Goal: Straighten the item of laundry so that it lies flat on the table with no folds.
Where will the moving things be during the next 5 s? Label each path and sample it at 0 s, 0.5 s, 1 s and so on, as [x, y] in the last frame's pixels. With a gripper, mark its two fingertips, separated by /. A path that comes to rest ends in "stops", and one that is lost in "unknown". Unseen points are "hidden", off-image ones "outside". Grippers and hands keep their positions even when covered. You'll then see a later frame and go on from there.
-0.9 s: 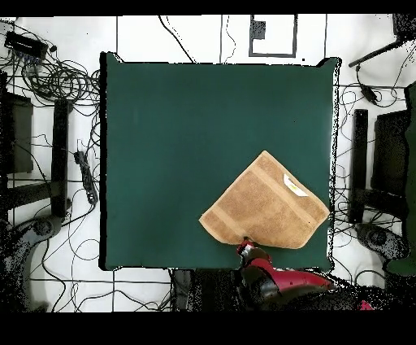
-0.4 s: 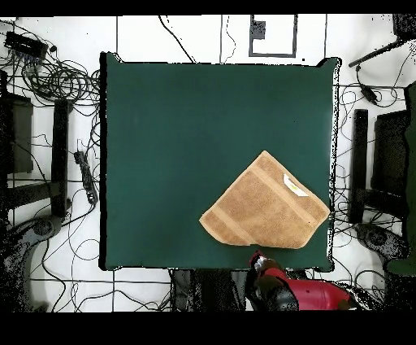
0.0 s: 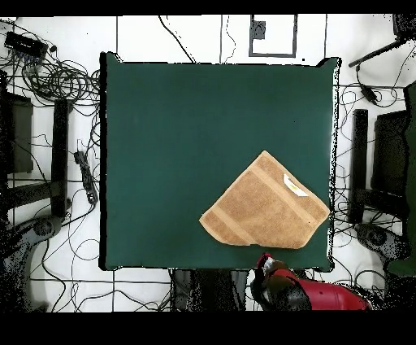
gripper: [265, 256]/[274, 264] [263, 250]/[273, 258] [250, 241]/[261, 248] [250, 235]/[260, 241] [252, 232]/[262, 238] [254, 227]/[264, 234] [261, 218]/[272, 225] [262, 212]/[272, 219] [247, 205]/[258, 211] stops

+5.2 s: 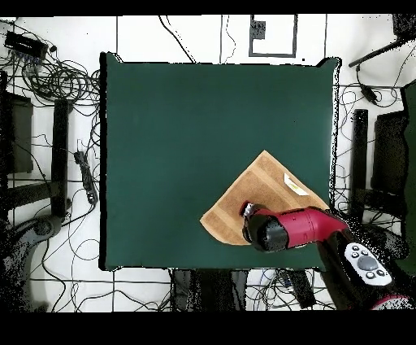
tan towel with white label: [265, 207] [265, 207] [258, 206] [245, 203] [233, 200] [234, 199] [238, 197] stops
gripper: [247, 205]/[258, 210] [246, 204]/[258, 209] [239, 204]/[251, 207] [224, 201]/[236, 205] [212, 195]/[223, 200] [216, 193]/[226, 198] [223, 189]/[233, 194] [238, 177]/[249, 181] [252, 156]/[265, 158] [235, 160]/[247, 162] [216, 188]/[227, 193]

